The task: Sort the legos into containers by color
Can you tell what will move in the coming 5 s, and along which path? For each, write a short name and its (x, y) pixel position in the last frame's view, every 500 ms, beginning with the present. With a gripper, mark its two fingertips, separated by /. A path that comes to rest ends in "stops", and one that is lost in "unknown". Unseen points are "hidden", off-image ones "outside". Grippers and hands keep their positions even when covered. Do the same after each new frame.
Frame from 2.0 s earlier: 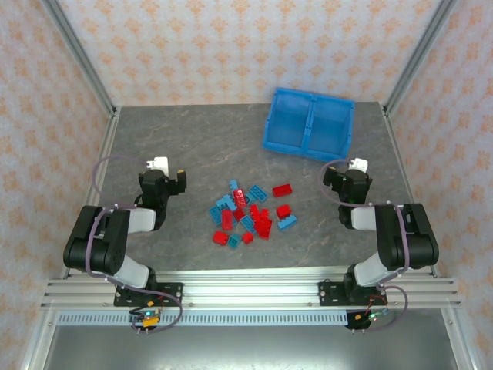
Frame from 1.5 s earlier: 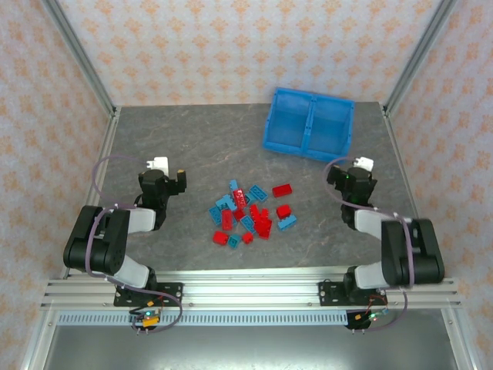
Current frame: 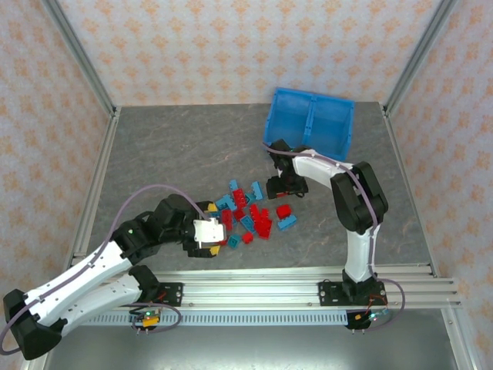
red rectangular lego brick: (283, 191) hidden hidden (322, 126) stops
robot's left gripper: (217, 212)/(218, 244) (216, 213)/(218, 245) (208, 196)/(219, 227) (199, 188)/(217, 217) (199, 188)/(217, 217) (208, 198)/(219, 228) (213, 210)/(217, 241) (212, 210)/(216, 241) (208, 203)/(215, 234) (189, 181)/(211, 206) (188, 180)/(211, 204)
robot's right gripper: (275, 196)/(296, 192) (279, 190)/(294, 187) (312, 138)/(327, 143) (321, 119)/(332, 130) (319, 118)/(332, 134) (294, 160)/(316, 166) (281, 214)/(301, 209) (278, 214)/(290, 210) (278, 190)/(288, 188) (325, 127)/(334, 133) (323, 120)/(332, 129)

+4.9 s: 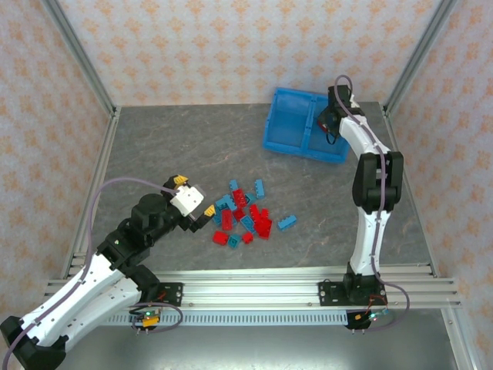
long blue lego brick: (287, 222) (287, 222) (287, 222) (287, 222) (287, 224) (288, 227) hidden hidden hidden (280, 128) (280, 128)
robot's left gripper: (188, 180)/(211, 204) (188, 180)/(211, 204) (202, 190)/(218, 218) (269, 192)/(286, 210) (286, 216)/(299, 227) (289, 222)/(294, 226) (291, 126)/(297, 128) (285, 130)/(291, 131) (277, 123)/(289, 125) (254, 173)/(267, 173) (253, 190)/(264, 190)
robot's right gripper: (325, 119)/(333, 127) (321, 120)/(331, 131) (325, 148)/(338, 159) (326, 204)/(345, 220) (332, 226)/(353, 243) (326, 230)/(346, 245) (325, 219)/(344, 234) (326, 212)/(344, 228) (325, 206)/(343, 222) stops

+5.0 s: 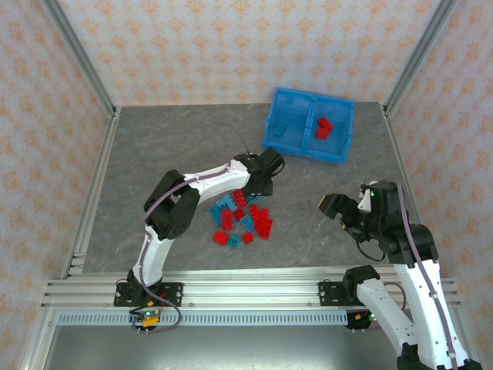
wide blue lego brick: (259, 189) hidden hidden hidden hidden (285, 133) stops
robot's left gripper: (253, 190)/(264, 190) (255, 190)/(261, 190) (281, 126)/(287, 126) (280, 133)/(285, 134) (279, 127)/(288, 128) (237, 143)/(248, 142) (231, 193)/(246, 191) (236, 197)/(247, 196) (244, 188)/(252, 187) (300, 150)/(308, 150) (319, 125)/(327, 128)
robot's right gripper: (322, 205)/(340, 220) (322, 205)/(341, 220) (319, 202)/(336, 216) (323, 208)/(340, 222) (324, 208)/(341, 222) (317, 201)/(334, 216) (313, 200)/(330, 215) (315, 202)/(331, 216) (315, 202)/(332, 217) (323, 204)/(340, 219) (335, 210)/(352, 226)

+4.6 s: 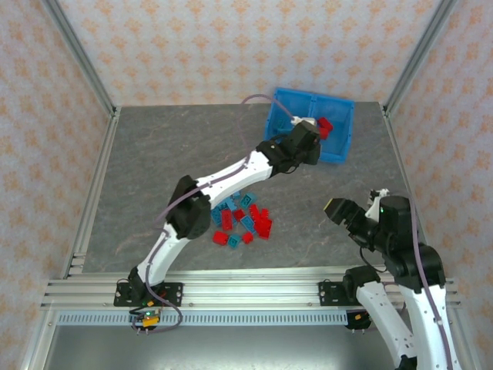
robot's left gripper: (306, 147)/(314, 148) (317, 124)/(325, 126) (305, 122)/(325, 125) (287, 111)/(314, 116) (232, 159)/(251, 190) (192, 213)/(203, 246) (197, 225)/(206, 257) (203, 223)/(212, 255) (204, 222)/(213, 254) (198, 217)/(210, 248) (187, 207)/(205, 236)
robot's right gripper: (328, 205)/(344, 221) (335, 211)/(352, 227) (337, 216)/(355, 232) (335, 214)/(352, 231) (288, 202)/(310, 211) (230, 184)/(252, 185) (230, 185)/(241, 184) (227, 185)/(245, 184) (233, 187)/(241, 187) (250, 142)/(259, 143) (289, 112)/(297, 114)

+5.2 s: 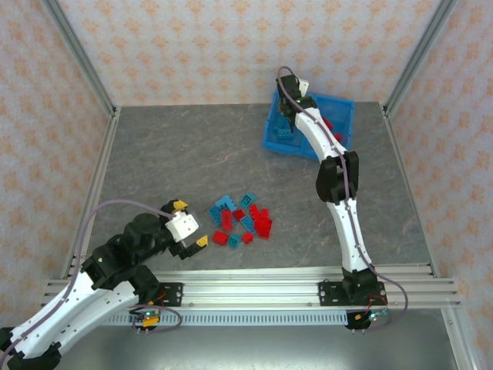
red sloped lego brick: (226, 220) (226, 220) (226, 220) (227, 225) (227, 230) (233, 223) (241, 214) (307, 157) hidden (325, 196) (328, 210)
robot's left gripper: (188, 207)/(206, 235) (187, 204)/(207, 229) (196, 200)/(224, 204) (221, 215)/(240, 215) (217, 220)/(228, 220) (220, 221)/(226, 221) (232, 202)/(238, 201) (308, 138)/(313, 138) (319, 127)/(327, 129) (308, 119)/(331, 125) (249, 128)/(279, 148)
robot's right gripper: (287, 105)/(296, 108) (285, 104)/(299, 108) (287, 151)/(312, 154) (288, 218)/(311, 220) (287, 217)/(310, 219) (288, 216)/(312, 219) (298, 203)/(325, 208) (352, 185)/(381, 201) (356, 194)/(384, 209) (350, 196)/(379, 210) (324, 206)/(349, 222)

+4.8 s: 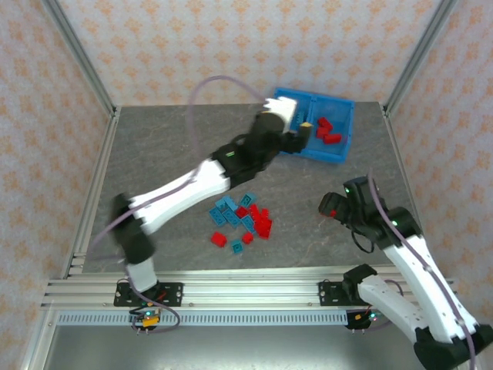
red sloped lego brick: (328, 210) (327, 210) (327, 210) (328, 183) (324, 159) (322, 146) stops
robot's left gripper: (276, 116)/(304, 125) (236, 196)/(246, 231) (235, 221)/(235, 257) (238, 212)/(242, 248) (233, 188)/(255, 212) (215, 192)/(244, 203) (228, 185)/(255, 192) (243, 194)/(259, 202) (247, 197)/(254, 201) (273, 145)/(281, 148) (281, 122)/(291, 123)
robot's right gripper: (328, 204)/(355, 218) (319, 205)/(345, 216) (320, 204)/(337, 211) (325, 177)/(340, 184) (328, 121)/(341, 129) (322, 120)/(342, 130) (317, 153)/(340, 165) (311, 212)/(334, 221) (308, 211)/(331, 221) (307, 198)/(328, 209) (311, 196)/(333, 208)

